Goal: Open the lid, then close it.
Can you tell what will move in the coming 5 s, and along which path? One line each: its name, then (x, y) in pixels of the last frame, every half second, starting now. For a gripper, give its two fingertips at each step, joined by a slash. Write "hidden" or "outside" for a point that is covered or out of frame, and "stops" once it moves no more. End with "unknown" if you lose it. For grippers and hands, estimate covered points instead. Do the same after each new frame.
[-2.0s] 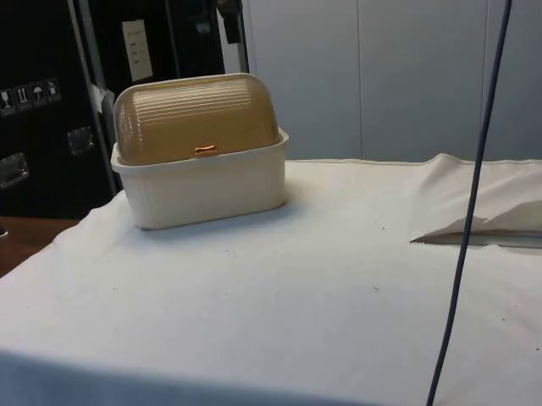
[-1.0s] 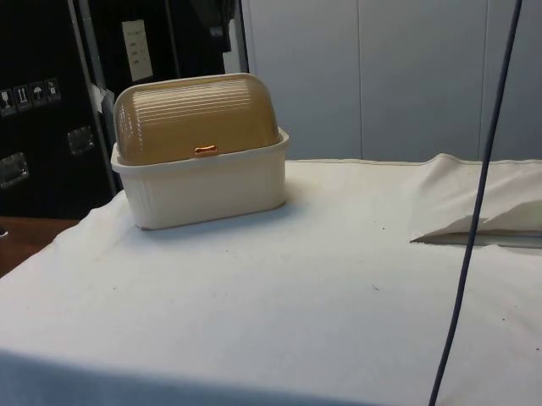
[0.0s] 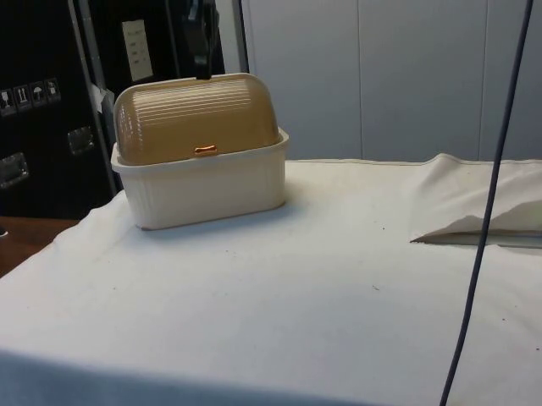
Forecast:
black robot gripper: (203, 78)/(204, 67) (203, 93)/(203, 80) (203, 99)/(203, 85) (205, 101)/(204, 86) (205, 100)/(204, 85) (201, 118)/(200, 99) (201, 121)/(200, 100) (201, 132)/(200, 108) (201, 145)/(200, 117) (201, 152)/(200, 121) (202, 162)/(201, 126)

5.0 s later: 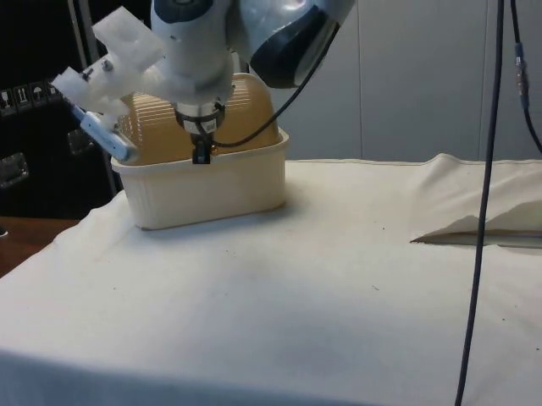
translucent amber lid with copper handle: (196, 118) (196, 118) (196, 118) (196, 118) (196, 118) (196, 115) (196, 111) (195, 105) (194, 98) stops
black robot gripper: (202, 162)/(201, 126) (203, 170)/(202, 132) (205, 174)/(205, 135) (206, 174)/(207, 135) (207, 171)/(207, 134) (205, 165)/(206, 129) (201, 154)/(204, 119) (197, 137)/(200, 103) (193, 115)/(197, 84) (192, 103)/(196, 73) (192, 92)/(195, 63)

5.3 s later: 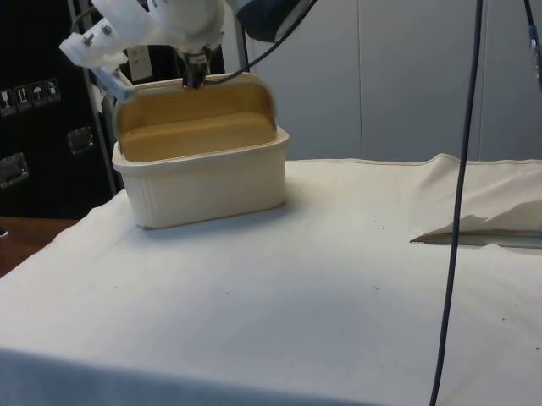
black robot gripper: (191, 86)/(195, 58) (192, 71)/(194, 43) (184, 69)/(187, 41) (182, 76)/(185, 47) (184, 78)/(187, 50) (185, 80)/(187, 53) (184, 83)/(186, 56) (182, 84)/(186, 57) (181, 85)/(185, 58) (180, 91)/(185, 64) (181, 106)/(186, 80)

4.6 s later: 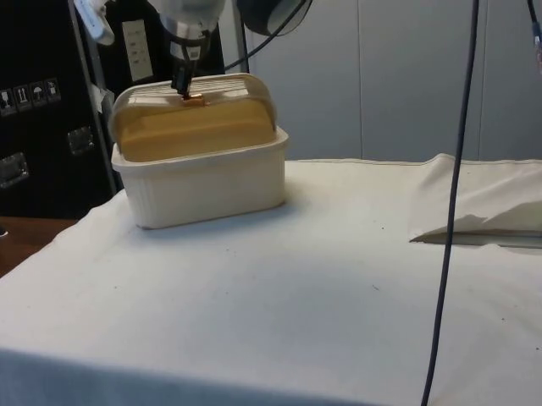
translucent amber lid with copper handle: (193, 97) (194, 106) (196, 115) stops
black robot gripper: (180, 94)/(185, 67) (182, 110)/(186, 83) (183, 120)/(187, 95) (187, 129)/(190, 106) (193, 143)/(194, 121) (199, 158)/(199, 137) (203, 167)/(201, 148) (205, 171)/(202, 152) (208, 172)/(202, 152) (213, 169)/(204, 150) (217, 166)/(207, 147)

